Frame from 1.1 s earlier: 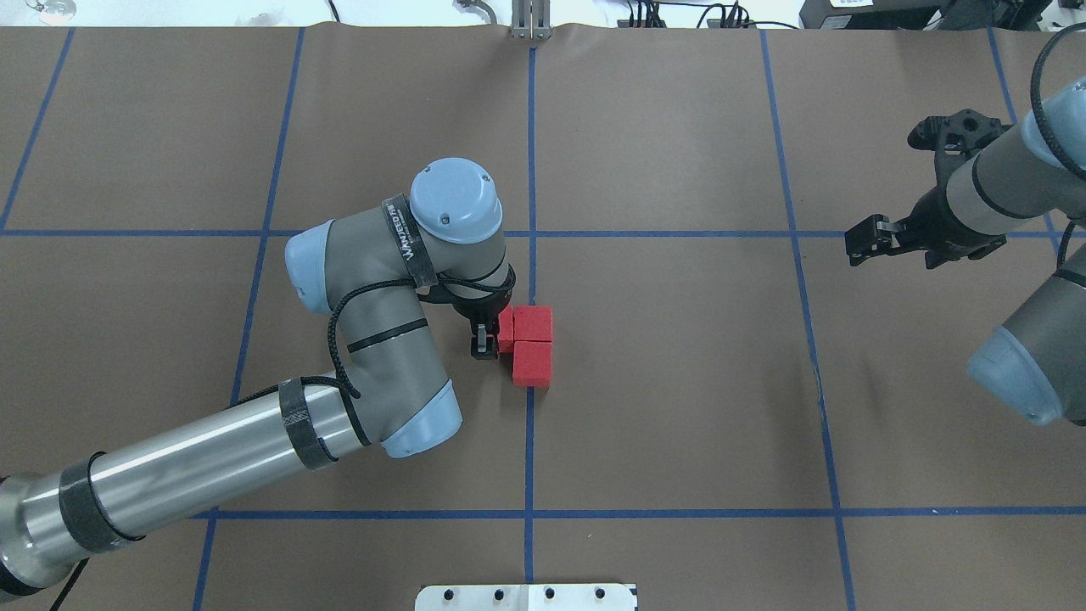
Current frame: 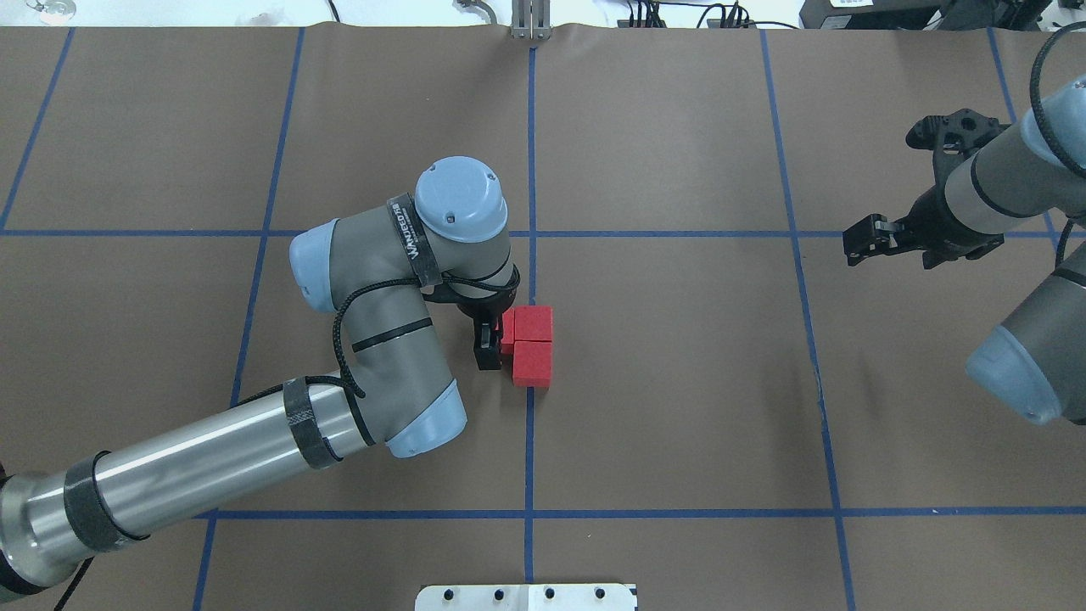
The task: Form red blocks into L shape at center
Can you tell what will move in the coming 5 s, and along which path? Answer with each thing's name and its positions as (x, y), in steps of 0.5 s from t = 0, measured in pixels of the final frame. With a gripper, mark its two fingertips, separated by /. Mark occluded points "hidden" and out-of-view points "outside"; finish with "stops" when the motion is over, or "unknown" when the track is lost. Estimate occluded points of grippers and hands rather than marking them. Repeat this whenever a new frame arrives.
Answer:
robot's left gripper: (495, 359)/(497, 301) (490, 355)/(493, 296) (427, 375)/(443, 311) (240, 332)/(288, 272) outside/(75, 208) outside outside outside stops
robot's right gripper: (853, 260)/(923, 262) (852, 259)/(921, 261) (858, 251)/(928, 254) (906, 218)/(976, 226) (1018, 178)/outside outside outside outside outside outside outside

